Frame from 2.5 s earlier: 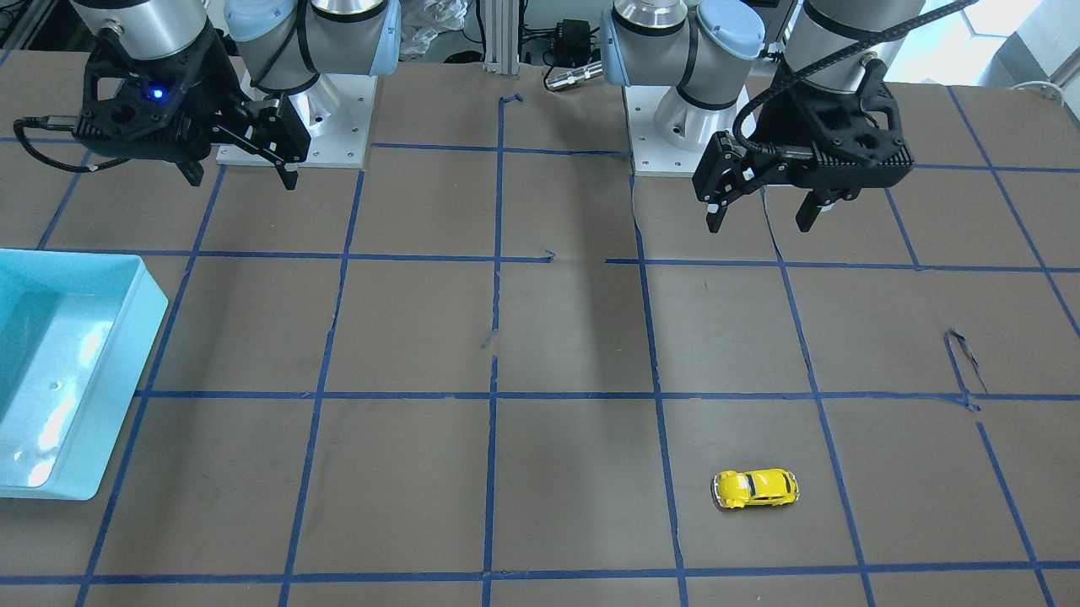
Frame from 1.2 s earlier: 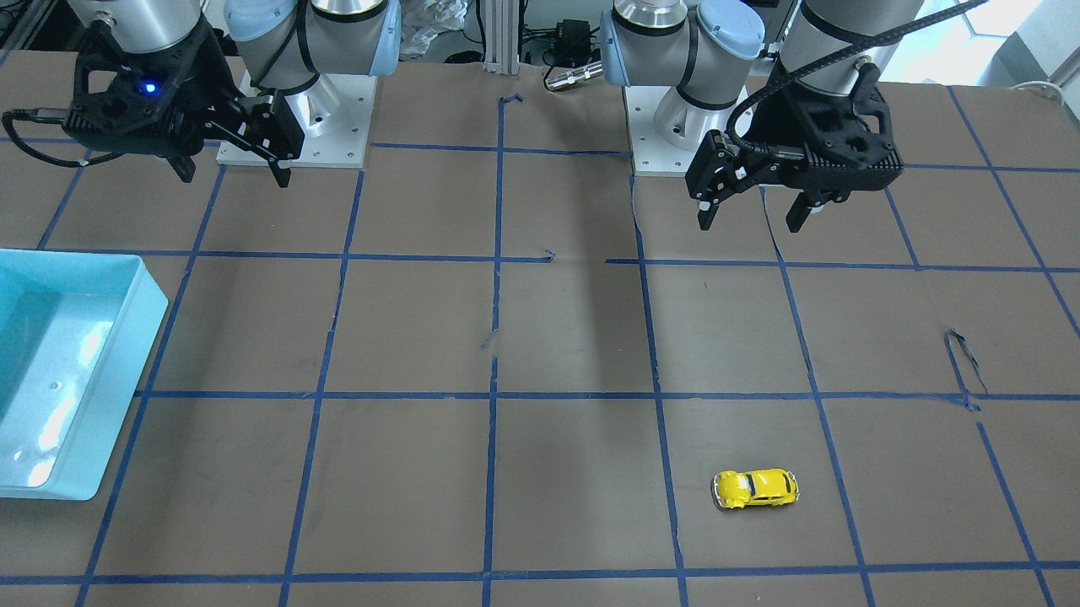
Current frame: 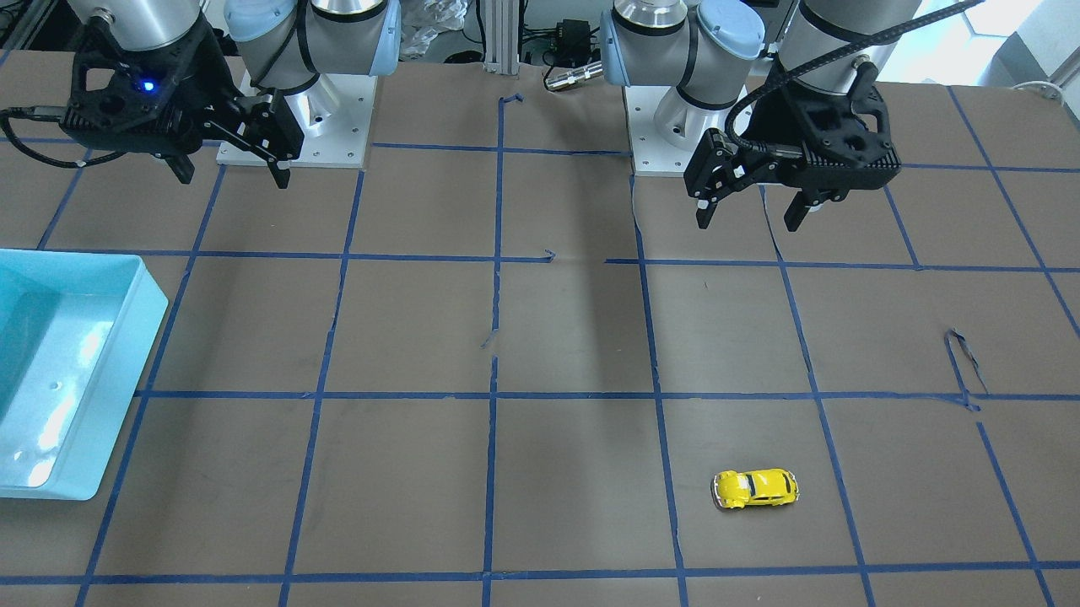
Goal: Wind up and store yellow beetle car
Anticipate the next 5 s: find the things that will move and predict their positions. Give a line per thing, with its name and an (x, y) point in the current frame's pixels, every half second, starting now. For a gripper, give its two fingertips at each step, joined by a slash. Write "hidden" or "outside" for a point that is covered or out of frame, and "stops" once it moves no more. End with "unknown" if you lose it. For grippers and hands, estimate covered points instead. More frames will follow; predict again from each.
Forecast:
robot's left gripper: (783, 227)/(703, 225) (783, 227)/(703, 225) (782, 232)/(703, 229) (767, 292)/(692, 271) (759, 381)/(699, 336) (761, 452)/(724, 390) (756, 498)/(744, 430) (772, 521)/(762, 454) (770, 519)/(761, 452) (769, 520)/(760, 455) (764, 517)/(757, 460)

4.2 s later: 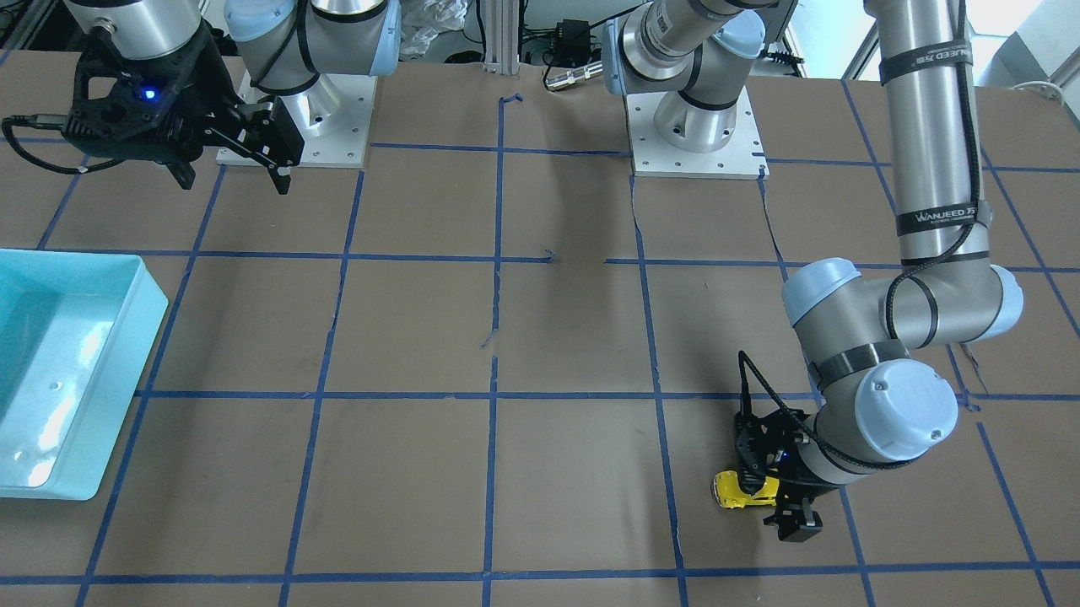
yellow beetle toy car: (754, 489) (754, 489) (754, 489) (759, 490) (769, 491) (787, 491) (800, 489) (813, 488) (816, 485) (736, 482) (586, 478)
robot's left gripper: (769, 519)/(761, 453) (767, 520)/(758, 456) (761, 507)/(757, 472) (761, 505)/(757, 474) (774, 505)/(769, 474) (792, 504)/(786, 473) (807, 503)/(801, 473) (819, 502)/(813, 471) (825, 501)/(819, 470) (833, 513)/(821, 456) (836, 516)/(823, 452)

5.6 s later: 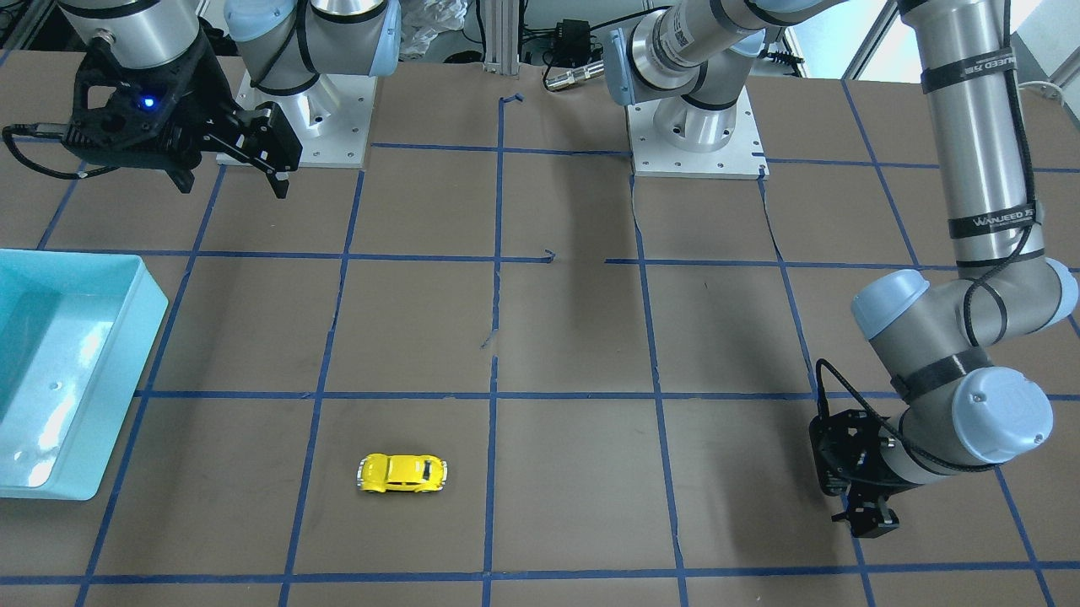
yellow beetle toy car: (402, 474) (346, 472) (291, 471) (280, 470) (280, 470) (280, 470) (280, 470) (280, 470) (280, 471) (274, 478) (269, 485)
robot's left gripper: (837, 516)/(823, 452) (846, 506)/(821, 440) (879, 423)/(827, 360) (866, 305)/(789, 263) (802, 258)/(720, 240) (768, 243)/(687, 236) stops
robot's right gripper: (280, 191)/(193, 186) (281, 194)/(194, 189) (279, 207)/(192, 206) (274, 277)/(187, 308) (278, 362)/(214, 419) (285, 415)/(236, 478) (290, 434)/(248, 496) (292, 441)/(253, 503) (296, 442)/(265, 502) (291, 458)/(275, 489) (279, 464)/(261, 496)

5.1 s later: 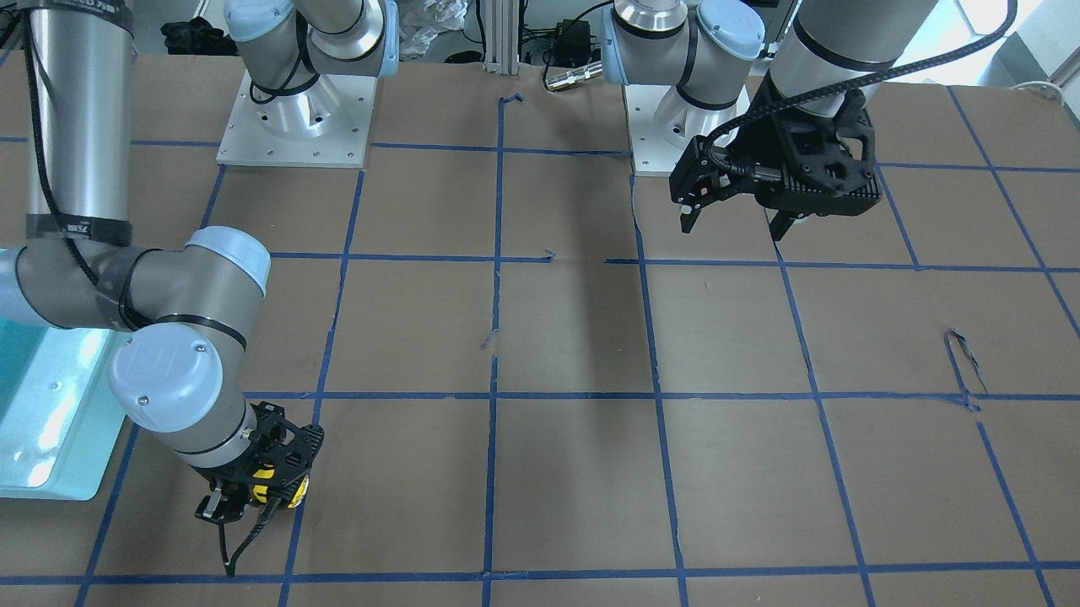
yellow beetle toy car: (268, 486) (183, 445) (98, 404) (13, 363) (33, 343) (45, 346) (56, 352) stops
robot's right gripper: (274, 465)/(255, 497) (187, 454)/(159, 489) (74, 404)/(46, 440) (13, 351)/outside (33, 326)/(21, 358) (48, 327)/(34, 363) (32, 321)/outside (35, 279)/outside (116, 232)/(31, 267) (198, 213)/(110, 227) (271, 192)/(184, 194)

